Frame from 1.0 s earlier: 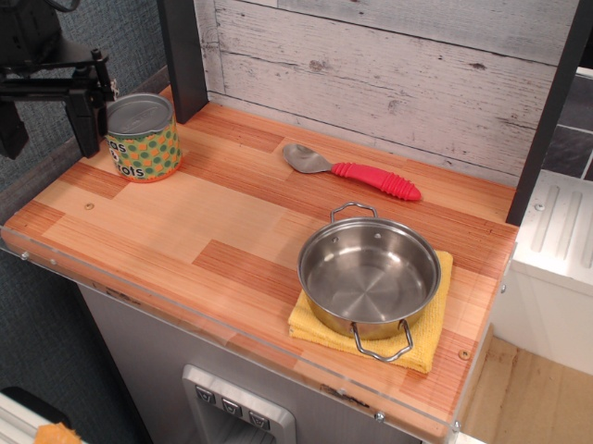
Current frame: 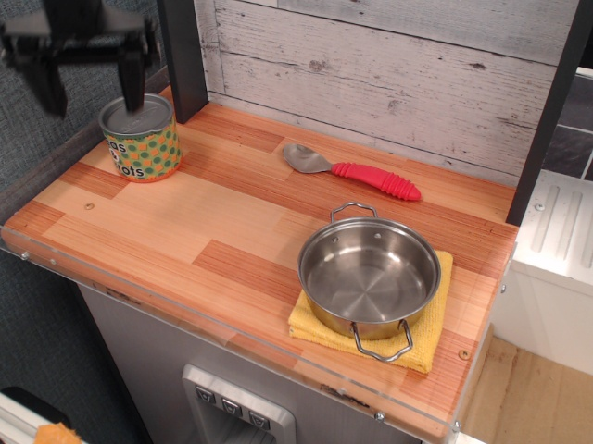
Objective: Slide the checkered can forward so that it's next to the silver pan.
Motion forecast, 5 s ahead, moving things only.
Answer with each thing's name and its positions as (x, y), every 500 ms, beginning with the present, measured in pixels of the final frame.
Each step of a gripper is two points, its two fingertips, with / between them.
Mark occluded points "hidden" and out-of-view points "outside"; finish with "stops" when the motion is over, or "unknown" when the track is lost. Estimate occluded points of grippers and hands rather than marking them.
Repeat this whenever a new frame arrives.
checkered can: (141, 138) (141, 138) (141, 138) (141, 138) (141, 138) (149, 154) (161, 169) (177, 189) (192, 216) (202, 238) (212, 261)
black robot gripper: (60, 117)/(135, 110) (61, 91)/(126, 79) (66, 89)/(121, 73) (76, 96)/(128, 79) (89, 117)/(142, 99) (107, 138)/(162, 118) (118, 152)/(177, 132) (134, 175)/(197, 155) (150, 203)/(218, 183) (159, 220)/(229, 204) (169, 238)/(240, 225)

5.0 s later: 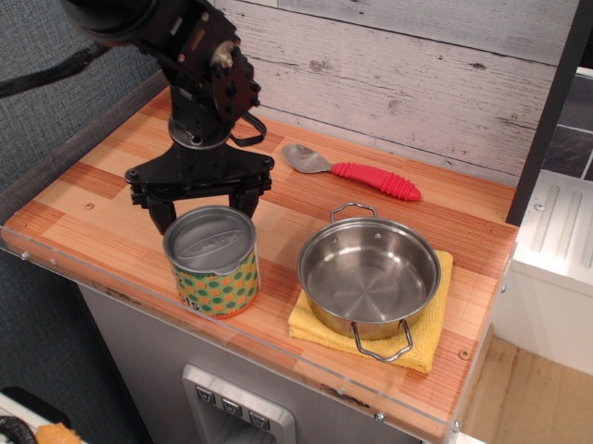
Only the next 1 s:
black robot gripper: (169, 238)/(240, 225) (151, 185)/(220, 175) (158, 125)/(225, 123)

